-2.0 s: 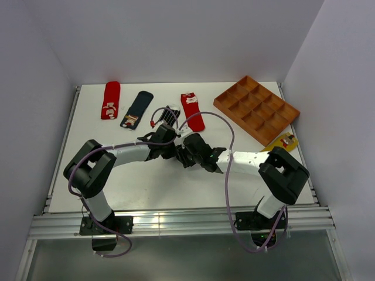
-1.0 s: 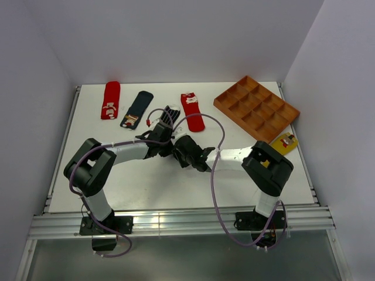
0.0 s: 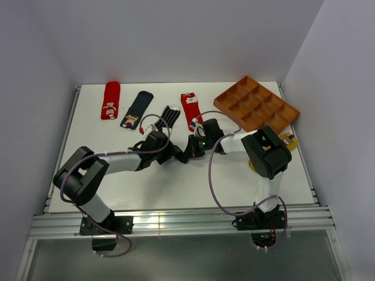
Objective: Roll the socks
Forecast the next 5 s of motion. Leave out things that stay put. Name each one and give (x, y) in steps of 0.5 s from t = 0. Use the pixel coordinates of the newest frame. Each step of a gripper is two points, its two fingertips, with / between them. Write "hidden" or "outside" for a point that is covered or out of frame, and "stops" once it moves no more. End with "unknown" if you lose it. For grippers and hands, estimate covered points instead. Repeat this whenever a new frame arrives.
dark rolled sock: (179, 155) (179, 155) (180, 155) (179, 154) (177, 153) (175, 152) (174, 152) (190, 142) (235, 115) (269, 107) (280, 114)
robot's left gripper: (170, 156)/(179, 150) (172, 152)/(178, 146) (177, 150)/(177, 150) (175, 151)/(176, 151) (176, 151)/(176, 151) (176, 151)/(176, 151) (174, 149)/(174, 149) (159, 142)/(168, 135) (118, 124)/(131, 113) (107, 124)/(124, 117) (107, 130)/(125, 124)
robot's right gripper: (182, 159)/(182, 159) (182, 160)/(182, 160) (184, 158)/(186, 158) (181, 158)/(189, 154) (177, 161)/(185, 155) (178, 162)/(184, 157) (179, 157)/(179, 157) (192, 160)/(193, 159) (231, 113)/(232, 113) (273, 111)/(274, 111) (278, 118)/(279, 118)

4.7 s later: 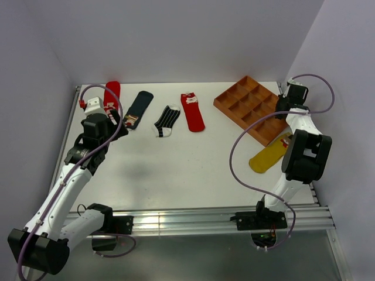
dark rolled sock: (279, 112) (280, 116) (277, 121) stops
robot's right gripper: (278, 113)/(279, 113) (280, 119)/(281, 119) (277, 126)/(278, 126) (276, 126)/(277, 126) (275, 125)/(279, 125) (278, 124)/(283, 124) (276, 126)/(279, 126) (274, 125)/(280, 125) (275, 124)/(283, 124) (276, 121)/(284, 122) (280, 122)/(282, 122)

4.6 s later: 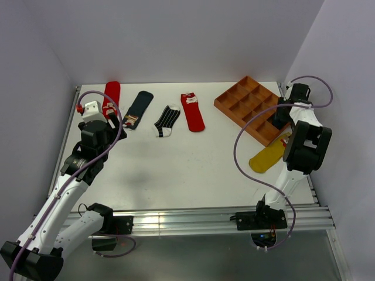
red sock with white figure: (193, 112) (193, 112) (193, 112) (193, 112) (193, 112) (191, 120) (184, 140) (184, 154) (193, 155) (195, 154) (195, 151)
robot's right gripper: (278, 119)/(285, 120) (279, 127)/(280, 127) (279, 124)/(282, 125) (253, 89)/(258, 90) (200, 117)/(204, 116) (192, 132)/(196, 131) (174, 165)/(178, 163) (180, 142)/(183, 140) (194, 139)/(197, 138) (197, 148)/(200, 148) (184, 176)/(186, 174)

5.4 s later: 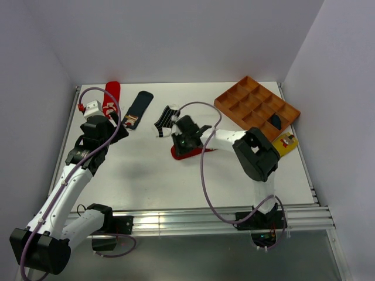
red sock with white figure: (195, 149) (210, 136) (212, 134) (192, 149) (178, 159) (179, 159) (177, 156) stops
robot's left gripper: (105, 134)/(123, 126) (105, 134)/(123, 126) (106, 134)/(124, 126) (108, 133)/(126, 126) (137, 139)/(154, 135) (156, 157)/(171, 151) (160, 144)/(174, 139) (172, 148)/(190, 153) (190, 164)/(202, 175) (194, 164)/(202, 174) (192, 165)/(199, 172)
robot's right gripper: (176, 154)/(178, 154) (210, 124)/(212, 124) (225, 132)/(227, 132) (201, 152)/(202, 152) (195, 142)/(197, 142) (196, 150)/(197, 150) (196, 162)/(197, 162) (211, 142)/(223, 144) (225, 149)/(238, 153) (230, 148)/(244, 153) (228, 147)/(242, 153)

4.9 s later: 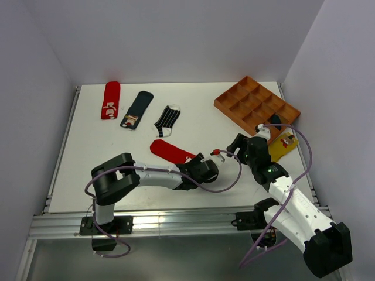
red sock with white figure: (175, 155) (174, 154) (170, 150) (168, 151) (168, 152) (168, 153) (166, 153) (165, 153) (164, 152) stops
robot's left gripper: (192, 165)/(199, 173) (195, 169)/(195, 169) (189, 161)/(189, 161) (186, 164)/(186, 164) (185, 164)/(185, 164) (186, 164)/(186, 164) (186, 164)/(186, 164) (183, 164)/(184, 163) (175, 160)/(182, 158) (179, 160)/(184, 160) (178, 160)/(178, 160)
robot's right gripper: (228, 147)/(242, 153) (227, 148)/(239, 153) (217, 151)/(228, 154) (201, 150)/(211, 153) (187, 152)/(196, 155) (188, 155)/(192, 156) (189, 155)/(189, 155) (185, 154)/(185, 154) (183, 154)/(183, 154) stops

